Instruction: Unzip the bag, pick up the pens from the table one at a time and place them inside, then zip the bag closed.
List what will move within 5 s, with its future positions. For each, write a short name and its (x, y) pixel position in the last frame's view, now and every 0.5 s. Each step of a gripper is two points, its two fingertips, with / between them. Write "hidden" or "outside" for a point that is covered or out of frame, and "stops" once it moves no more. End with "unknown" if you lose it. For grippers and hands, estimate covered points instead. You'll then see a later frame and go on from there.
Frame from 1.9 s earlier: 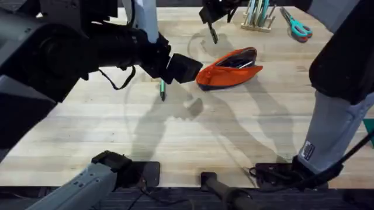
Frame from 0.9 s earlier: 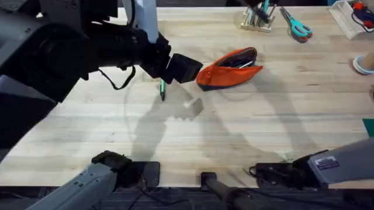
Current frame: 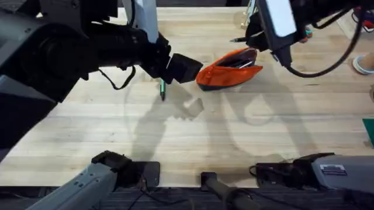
black pen: (250, 38) (239, 51) (231, 61) hidden hidden hidden (235, 65) stops
robot's left gripper: (169, 42)/(195, 62) (169, 42)/(195, 61) (169, 42)/(195, 61) (169, 42)/(195, 62) (169, 42)/(195, 62) (169, 42)/(195, 61) (169, 42)/(195, 62) (169, 42)/(195, 62) (167, 42)/(194, 61) (148, 49)/(177, 57) (151, 64)/(177, 70)
robot's right gripper: (246, 41)/(246, 41) (238, 49)/(238, 49) (233, 65)/(233, 65) (235, 72)/(232, 68) (240, 81)/(226, 58) (241, 72)/(229, 46) (241, 67)/(237, 35) (236, 63)/(246, 34) (232, 60)/(250, 40) (250, 50)/(275, 25) (264, 47)/(297, 21)

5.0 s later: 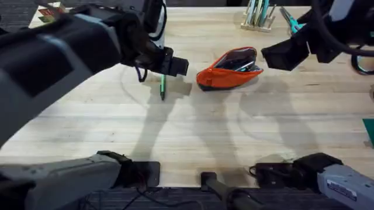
green pen: (163, 82) (163, 82) (163, 82) (166, 82) (174, 62) (182, 43) (189, 23) (220, 26) (234, 34) (236, 47) (239, 59)
robot's left gripper: (151, 64)/(177, 70) (154, 74)/(178, 79) (157, 77)/(178, 81) (166, 78)/(171, 79) (169, 78)/(169, 78) (173, 39)/(173, 40) (194, 13)/(194, 13) (236, 11)/(236, 11) (253, 19)/(253, 19) (254, 46)/(254, 47) (243, 65)/(243, 65)
robot's right gripper: (264, 47)/(297, 21) (265, 48)/(298, 22) (265, 48)/(298, 22) (265, 48)/(298, 22) (265, 48)/(297, 22) (265, 49)/(297, 22) (270, 49)/(304, 22) (289, 48)/(333, 16) (308, 54)/(362, 18) stops

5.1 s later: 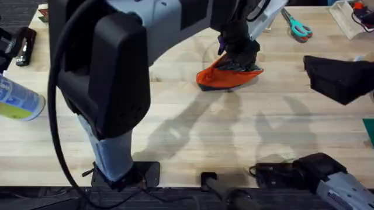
green pen: (239, 62) (240, 65) (238, 66) (236, 67) (233, 68) (232, 67) stops
robot's left gripper: (244, 64)/(244, 64) (246, 63)/(246, 63) (244, 66)/(244, 66) (236, 62)/(236, 62) (229, 52)/(239, 72) (228, 52)/(239, 73) (215, 16)/(231, 41) (188, 4)/(209, 29) (160, 27)/(182, 54) (172, 60)/(186, 85) (184, 70)/(191, 96)
robot's right gripper: (308, 54)/(362, 18) (308, 54)/(362, 18) (308, 54)/(362, 18) (308, 54)/(362, 18) (309, 54)/(363, 18) (309, 54)/(363, 18) (309, 54)/(363, 17) (310, 46)/(367, 9) (311, 43)/(370, 5) (306, 44)/(361, 7) (306, 44)/(361, 8)

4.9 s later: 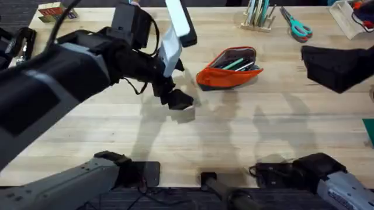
robot's left gripper: (184, 70)/(193, 96) (172, 56)/(180, 82) stops
robot's right gripper: (306, 44)/(361, 8) (306, 44)/(360, 8) (293, 43)/(337, 22) (284, 46)/(313, 59) (281, 45)/(307, 65) (251, 52)/(278, 68) (219, 75)/(246, 84) (206, 80)/(236, 84) (206, 74)/(237, 79) (206, 74)/(237, 79) (201, 77)/(231, 83)

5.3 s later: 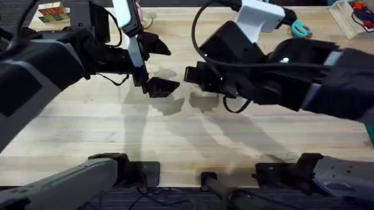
robot's left gripper: (171, 55)/(179, 81) (171, 55)/(179, 81) (171, 55)/(179, 81) (171, 55)/(179, 81) (171, 55)/(179, 81) (171, 55)/(179, 81) (171, 55)/(179, 81) (171, 55)/(179, 81) (174, 53)/(182, 81) (183, 58)/(189, 85) (202, 65)/(203, 89)
robot's right gripper: (197, 77)/(225, 82) (194, 76)/(221, 81) (194, 73)/(220, 78) (199, 72)/(216, 76) (207, 74)/(208, 74) (207, 74)/(207, 74) (209, 64)/(209, 64) stops

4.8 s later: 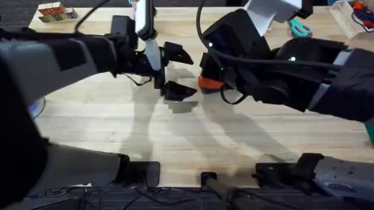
robot's left gripper: (193, 64)/(196, 88) (207, 64)/(210, 87) (209, 66)/(213, 83) (210, 74)/(210, 74) (210, 74)/(210, 74) (210, 73)/(210, 73) (210, 73)/(210, 73) (210, 72)/(210, 74) (207, 62)/(213, 84) (203, 61)/(209, 82) (178, 48)/(188, 67)
robot's right gripper: (211, 62)/(211, 62) (211, 62)/(211, 62) (211, 62)/(211, 62) (211, 62)/(211, 62) (223, 59)/(223, 59) (255, 49)/(255, 49) (265, 37)/(276, 45) (253, 34)/(279, 51) (253, 34)/(278, 51) (247, 36)/(276, 49) (234, 41)/(263, 51)

